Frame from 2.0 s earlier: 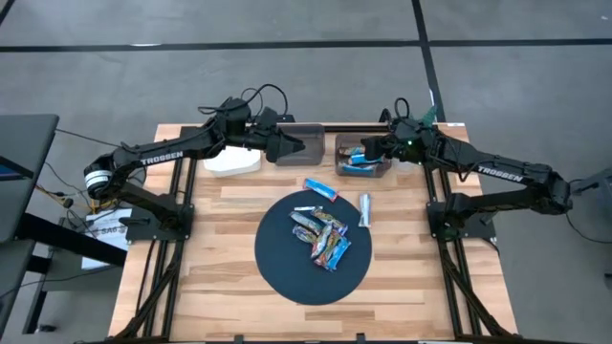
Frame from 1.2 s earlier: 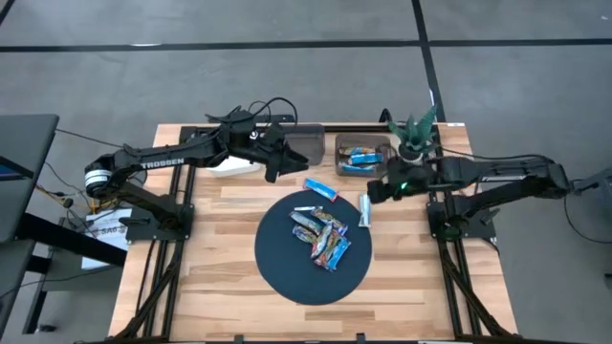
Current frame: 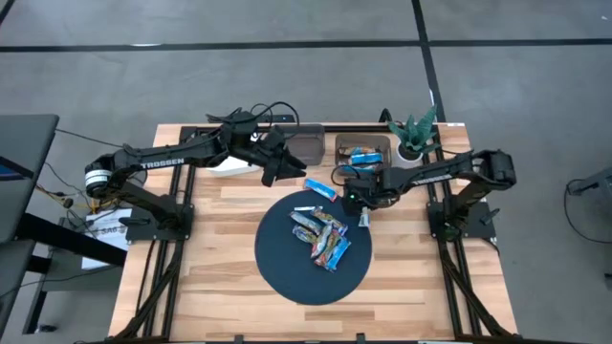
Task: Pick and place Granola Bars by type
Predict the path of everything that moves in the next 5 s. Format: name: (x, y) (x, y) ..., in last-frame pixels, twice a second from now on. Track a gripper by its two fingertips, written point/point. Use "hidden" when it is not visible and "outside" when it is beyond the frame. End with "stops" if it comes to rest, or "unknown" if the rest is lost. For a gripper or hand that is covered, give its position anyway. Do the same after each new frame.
silver granola bar: (364, 210) (366, 210) (357, 203) (354, 182) (355, 151) (356, 149) (359, 154) stops
robot's left gripper: (306, 167)/(306, 174) (306, 167)/(306, 174) (306, 167)/(306, 174) (306, 167)/(306, 174) (306, 167)/(306, 174) (307, 172)/(305, 179) (292, 204)/(291, 213) (292, 224)/(292, 235) (301, 228)/(299, 240) (306, 231)/(304, 242) (306, 233)/(305, 239)
robot's right gripper: (356, 207)/(370, 204) (359, 211)/(372, 207) (360, 207)/(362, 207) (348, 150)/(350, 149) (360, 138)/(366, 136) (338, 156)/(347, 150) (354, 212)/(356, 202) (375, 225)/(376, 217) (382, 220)/(382, 212) stops

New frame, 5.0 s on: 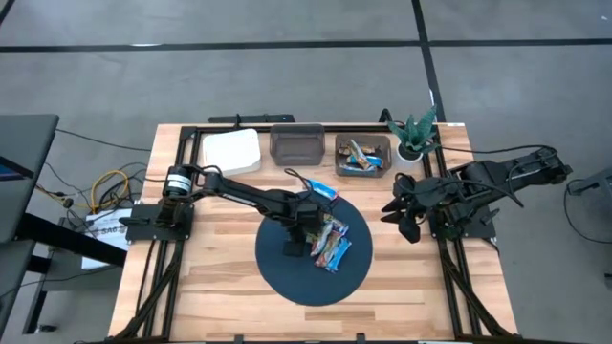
purple and yellow granola bar: (307, 234) hidden hidden hidden (290, 147) hidden hidden (290, 145) stops
robot's left gripper: (306, 233)/(305, 239) (293, 223)/(293, 225) (297, 163)/(298, 165) (288, 133)/(290, 135) (292, 131)/(297, 138) (305, 173)/(307, 178) (307, 178)/(308, 182) (290, 195)/(290, 196) (286, 207)/(287, 208) (284, 206)/(284, 208) (282, 201)/(282, 202)
robot's right gripper: (382, 220)/(382, 212) (381, 218)/(382, 210) (381, 218)/(382, 210) (381, 218)/(382, 210) (381, 218)/(382, 210) (386, 216)/(387, 209) (385, 226)/(386, 218) (372, 221)/(374, 215) (349, 217)/(353, 212) (339, 228)/(342, 220) (340, 230)/(345, 218)

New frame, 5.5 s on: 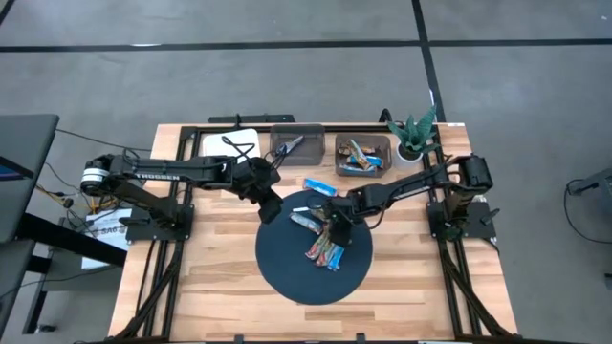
blue and yellow granola bar: (328, 219) (320, 182) (311, 146) (306, 144) (304, 152) stops
blue granola bar: (338, 253) (338, 253) (338, 253) (338, 253) (338, 253) (338, 253) (338, 253) (338, 253) (341, 253) (339, 252) (329, 226)
robot's left gripper: (282, 201)/(282, 202) (281, 201)/(281, 203) (275, 201)/(276, 202) (276, 200)/(276, 201) (276, 199)/(276, 200) (276, 199)/(277, 201) (278, 201)/(278, 202) (272, 203)/(272, 205) stops
robot's right gripper: (336, 228)/(339, 221) (327, 208)/(327, 207) (314, 153)/(315, 152) (311, 137)/(315, 133) (319, 180)/(322, 173) (355, 237)/(356, 227) (337, 238)/(343, 236) (332, 257)/(339, 257) (334, 255)/(343, 256) (338, 254)/(340, 254) (328, 240)/(328, 240)

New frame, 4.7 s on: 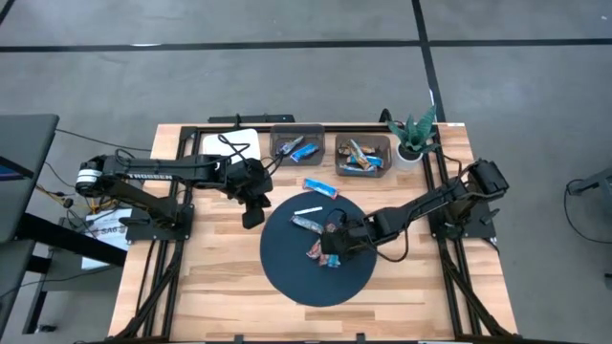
blue granola bar: (336, 250) (324, 209) (328, 126) (311, 131) (303, 133) (300, 146) stops
robot's left gripper: (270, 204)/(270, 206) (270, 205)/(270, 206) (280, 199)/(280, 200) (288, 189)/(289, 190) (288, 189)/(289, 190) (286, 183)/(287, 184) (287, 192)/(287, 193) (287, 205)/(288, 207) (295, 207)/(295, 208) (299, 218)/(300, 219) (302, 218)/(302, 221)
robot's right gripper: (334, 252)/(334, 252) (321, 213)/(321, 213) (324, 139)/(324, 139) (312, 141)/(312, 141) (304, 134)/(307, 130) (303, 144)/(307, 137) (310, 168)/(312, 164) (341, 209)/(340, 204) (362, 200)/(361, 193) (380, 221)/(380, 214) (383, 227)/(382, 220)

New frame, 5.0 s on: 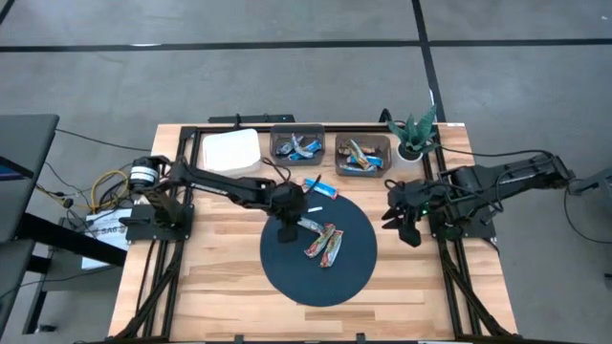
silver and blue granola bar: (307, 225) (307, 224) (309, 224) (310, 221) (309, 213) (291, 185) hidden hidden (236, 156) hidden hidden
robot's left gripper: (301, 218)/(301, 220) (305, 215)/(304, 226) (305, 218)/(305, 227) (306, 219)/(306, 227) (307, 216)/(307, 219) (289, 188)/(291, 191) (240, 159)/(242, 161) (226, 147)/(231, 149) (225, 146)/(234, 150) (263, 154)/(269, 158) (286, 179)/(290, 184)

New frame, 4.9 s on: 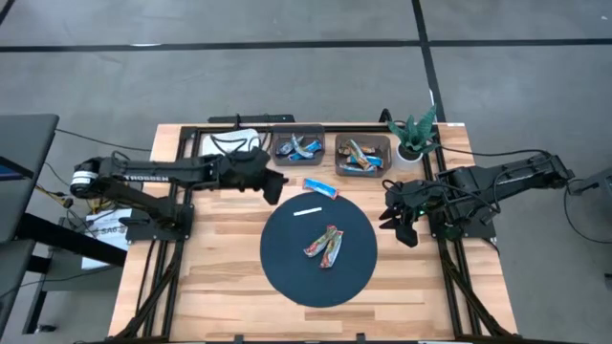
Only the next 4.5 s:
blue granola bar with red end: (321, 189) (321, 189) (321, 189) (321, 189) (321, 189) (321, 189) (318, 186) (314, 181) (297, 174) hidden
robot's left gripper: (284, 176)/(288, 180) (303, 191)/(305, 198) (321, 182)/(322, 190) (316, 182)/(316, 197) (318, 182)/(318, 194) (316, 181)/(316, 193) (316, 185)/(316, 188) (314, 180)/(315, 182) (292, 177)/(292, 178) (254, 162)/(254, 162)
robot's right gripper: (380, 227)/(380, 220) (380, 227)/(380, 220) (381, 227)/(380, 220) (381, 227)/(381, 220) (376, 209)/(378, 202) stops

